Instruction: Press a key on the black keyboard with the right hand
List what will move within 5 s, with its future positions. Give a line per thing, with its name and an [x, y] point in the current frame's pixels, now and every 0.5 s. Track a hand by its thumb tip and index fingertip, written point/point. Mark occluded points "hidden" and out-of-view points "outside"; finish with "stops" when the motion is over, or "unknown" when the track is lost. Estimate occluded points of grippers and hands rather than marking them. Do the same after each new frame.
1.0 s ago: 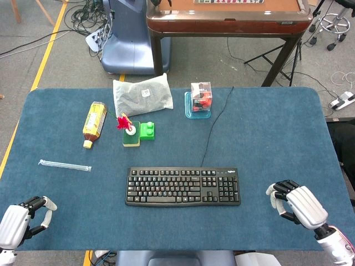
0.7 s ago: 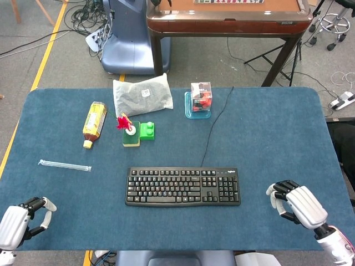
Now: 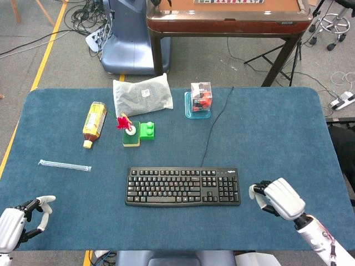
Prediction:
left robot hand: [47, 213]/[54, 198] [42, 213]/[50, 197] [40, 214]/[48, 198] [39, 214]/[47, 198] [37, 213]/[44, 204] [36, 214]/[42, 210] [34, 215]/[40, 212] [33, 215]/[40, 212] [32, 214]/[39, 211] [33, 213]/[39, 211] [37, 214]/[42, 212]
right robot hand: [257, 196]/[252, 197] [218, 180]/[211, 179] [199, 173]/[194, 172] [195, 172]/[189, 171] [192, 174]/[187, 172] [192, 174]/[186, 172] [191, 174]/[186, 173] [193, 170]/[187, 168] [214, 168]/[208, 167] [262, 183]/[254, 179] [284, 193]/[275, 189]

